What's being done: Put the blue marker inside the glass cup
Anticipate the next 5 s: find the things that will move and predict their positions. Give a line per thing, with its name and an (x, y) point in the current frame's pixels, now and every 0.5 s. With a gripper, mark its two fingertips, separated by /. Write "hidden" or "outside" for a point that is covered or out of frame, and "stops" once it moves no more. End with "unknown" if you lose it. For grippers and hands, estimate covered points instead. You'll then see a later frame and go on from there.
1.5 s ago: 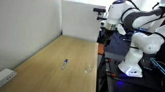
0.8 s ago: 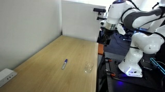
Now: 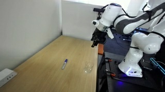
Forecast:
gripper: (91, 41)/(92, 47) (83, 42)/(84, 49) (76, 45)/(79, 51) (71, 50)/(76, 55) (69, 53)/(75, 58) (68, 52)/(74, 57) (68, 54)/(74, 59) (65, 55)/(73, 59) (63, 57)/(70, 60) (61, 59)/(69, 62) (62, 60)/(69, 63)

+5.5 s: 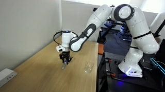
blue marker: (64, 64) (64, 65) (63, 65) (63, 65) (63, 65) (65, 64) (68, 64) (68, 63) (68, 61) (71, 59) (72, 59)
gripper: (63, 62)/(68, 64) (64, 63)/(66, 64) (63, 64)/(65, 64) (62, 63)/(64, 63) (62, 63)/(65, 64) (63, 64)/(66, 65) (66, 65)/(69, 65) (67, 65)/(70, 65) (65, 63)/(68, 63) (70, 61)/(73, 61) (70, 61)/(73, 61)

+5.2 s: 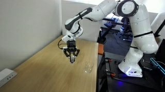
blue marker: (73, 59) (78, 59) (81, 57) (84, 54) (87, 52) (90, 52) (92, 55) (91, 58) (90, 62) (89, 66) (89, 67)
gripper: (71, 61)/(74, 61) (76, 61)/(78, 61) (78, 59)/(81, 59) (82, 56)/(85, 56) (85, 55)/(88, 55) (87, 54)/(90, 54) (92, 58)/(94, 57) (90, 60)/(92, 59) (89, 62)/(91, 62) (87, 62)/(92, 62) (85, 61)/(94, 61)

